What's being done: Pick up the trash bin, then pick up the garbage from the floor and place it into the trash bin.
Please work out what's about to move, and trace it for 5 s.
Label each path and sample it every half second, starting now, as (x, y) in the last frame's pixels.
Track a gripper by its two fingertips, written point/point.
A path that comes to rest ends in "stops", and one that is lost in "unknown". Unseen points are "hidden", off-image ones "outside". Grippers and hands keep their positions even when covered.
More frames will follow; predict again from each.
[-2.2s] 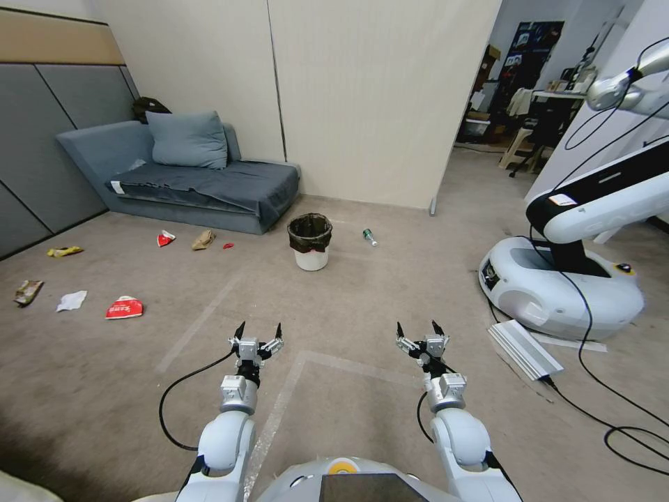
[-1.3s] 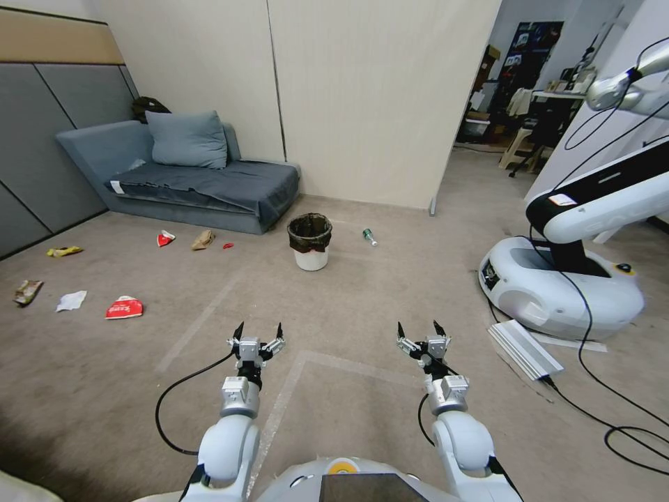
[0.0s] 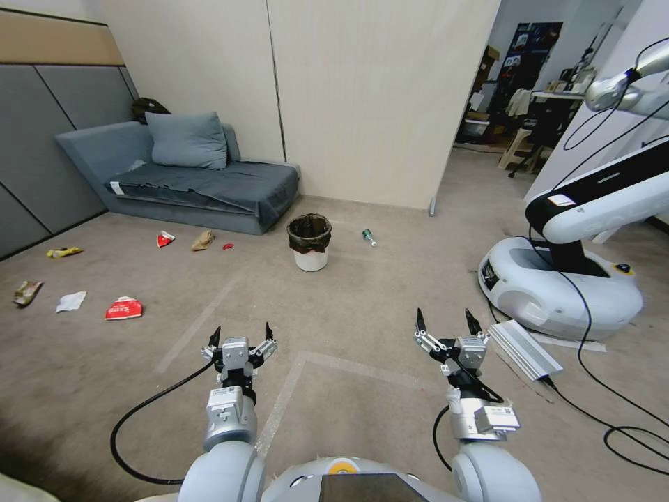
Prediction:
white trash bin with black liner: (310, 242) (307, 247) (306, 254) (306, 263) (304, 274) (303, 284) (301, 295) (300, 309) (299, 321) (298, 337) (296, 350)
plastic bottle with green label: (369, 237) (368, 242) (370, 248) (372, 255) (374, 262) (376, 269) (378, 278) (380, 289) (385, 298) (387, 310) (389, 319)

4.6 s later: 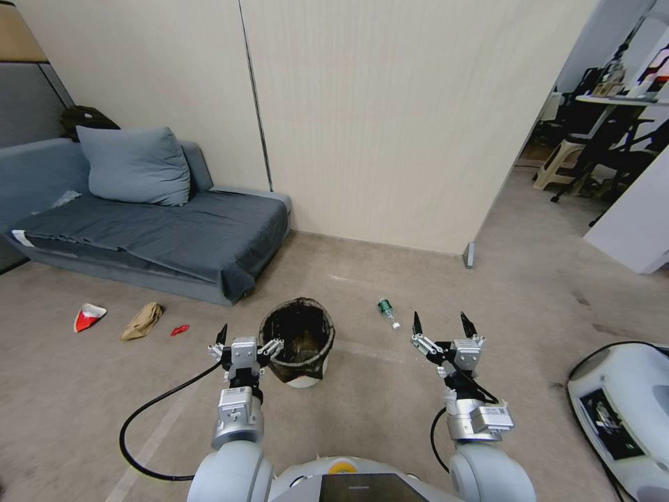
white trash bin with black liner: (297, 342) (296, 352) (296, 352) (296, 352) (296, 352) (296, 352) (296, 352) (296, 352) (300, 355) stops
robot's left gripper: (228, 327)/(273, 324) (228, 327)/(273, 324) (235, 329)/(278, 325) (238, 334)/(277, 329) (241, 341)/(276, 335) (242, 348)/(275, 342) (251, 359)/(282, 351) (253, 360)/(277, 354) (266, 361)/(273, 360) (271, 363)/(272, 363) (262, 358)/(262, 358)
robot's right gripper: (460, 314)/(415, 314) (457, 312)/(412, 313) (453, 311)/(408, 314) (449, 312)/(405, 315) (448, 314)/(404, 317) (448, 314)/(404, 318) (446, 314)/(403, 318) (445, 315)/(402, 319) (445, 315)/(401, 319) (458, 315)/(412, 316) (452, 309)/(405, 313)

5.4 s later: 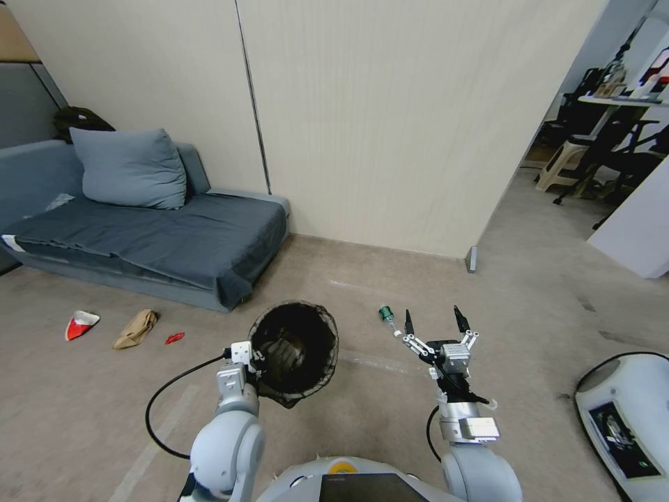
plastic bottle with green label: (390, 321) (390, 321) (391, 324) (394, 336) (398, 352) stops
robot's right gripper: (453, 308)/(406, 312) (448, 308)/(402, 314) (447, 309)/(401, 315) (448, 309)/(402, 315) (445, 309)/(399, 315) (438, 307)/(393, 316) (431, 309)/(393, 313) (420, 321)/(389, 325) (411, 334)/(384, 340) (406, 345)/(382, 351) (408, 339)/(384, 344)

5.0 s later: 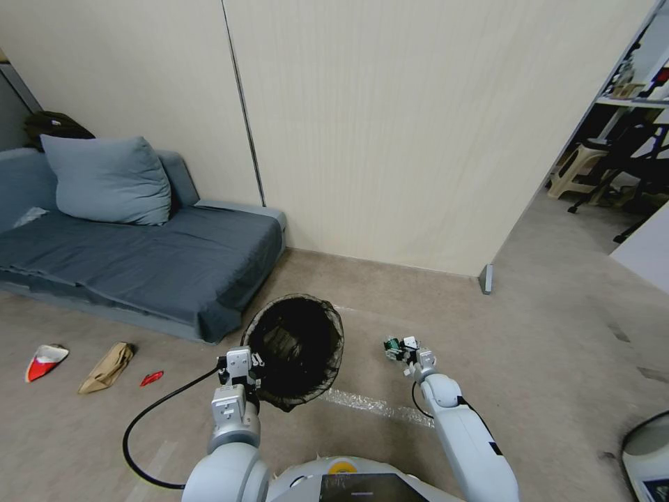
white trash bin with black liner: (293, 350) (293, 351) (294, 352) (296, 352) (299, 353) (303, 356) stops
plastic bottle with green label: (398, 356) (398, 356) (400, 354) (401, 352) (386, 331) (361, 297) (318, 317) (304, 333) (302, 341) (298, 352) (298, 352)
robot's left gripper: (248, 341)/(249, 341) (248, 341)/(249, 341) (249, 341)/(250, 341) (252, 341)/(252, 341) (255, 342)/(255, 342) (262, 344)/(262, 344) stops
robot's right gripper: (408, 339)/(384, 344) (409, 352)/(387, 357) (405, 354)/(395, 356) (403, 353)/(397, 354) (401, 335)/(396, 336) (372, 292)/(365, 295) (320, 316)/(313, 323) (309, 336)/(302, 342) (316, 334)/(306, 343) (326, 329)/(300, 350) (331, 318)/(298, 345)

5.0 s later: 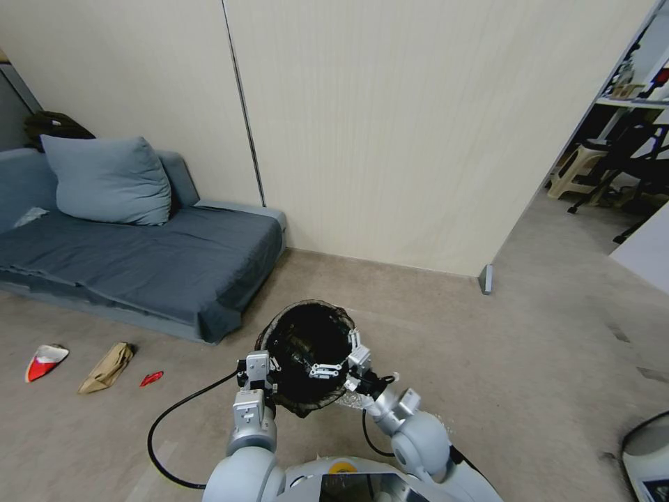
robot's right gripper: (331, 318)/(298, 345) (396, 292)/(354, 305) (423, 307)/(381, 312) (420, 307)/(380, 311) stops

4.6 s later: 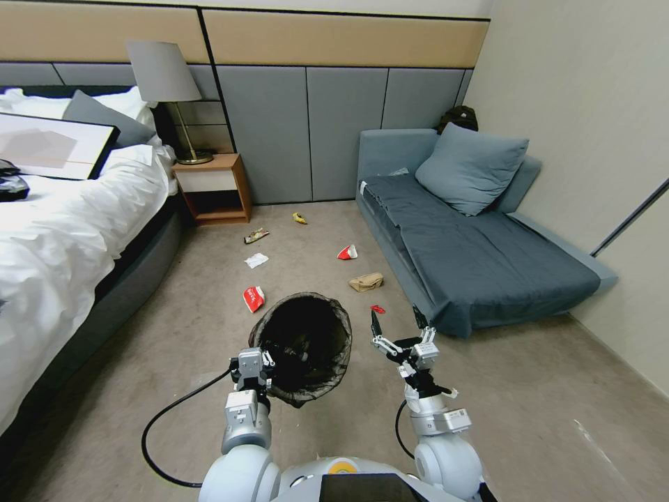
robot's right gripper: (412, 306)/(372, 312) (415, 305)/(375, 311) (414, 308)/(375, 314) (412, 309)/(373, 315) (411, 309)/(372, 316) (409, 305)/(368, 315) (412, 308)/(374, 316) (406, 326)/(375, 332) (406, 343)/(379, 349) (407, 353)/(381, 359) (403, 343)/(379, 352)

